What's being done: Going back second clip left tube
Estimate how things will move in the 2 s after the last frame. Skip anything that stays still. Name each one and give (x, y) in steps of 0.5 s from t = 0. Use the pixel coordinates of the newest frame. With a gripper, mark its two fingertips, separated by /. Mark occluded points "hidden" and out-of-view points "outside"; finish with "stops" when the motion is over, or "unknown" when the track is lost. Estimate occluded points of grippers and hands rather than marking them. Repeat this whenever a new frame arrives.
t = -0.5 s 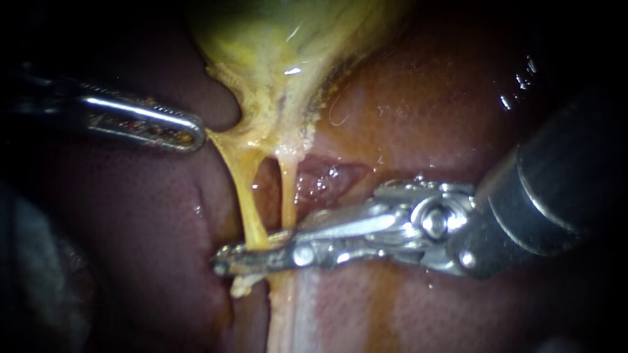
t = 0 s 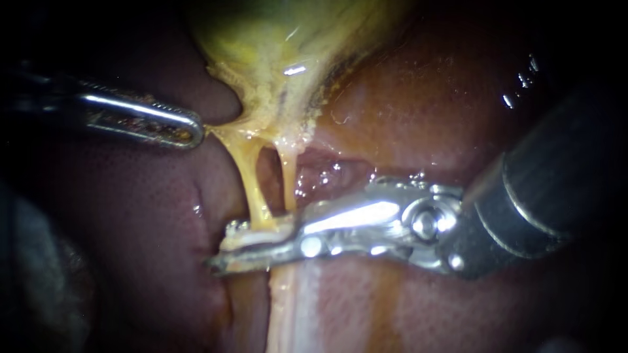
white surgical clip: (255, 238) (257, 227) (257, 227) (260, 230) (269, 236)
white surgical clip: (259, 255) (262, 240) (264, 241) (267, 243) (275, 251)
yellow tube (cystic duct): (254, 193) (254, 190) (254, 190) (257, 193) (272, 198)
left gripper: (203, 127)/(200, 136) (203, 128)/(200, 137) (200, 129)/(197, 138) (208, 131)/(205, 140) (233, 140)/(230, 148)
right gripper: (228, 228)/(210, 266) (251, 194)/(225, 234) (319, 179)/(309, 241) (369, 175)/(367, 240) (382, 174)/(380, 241)

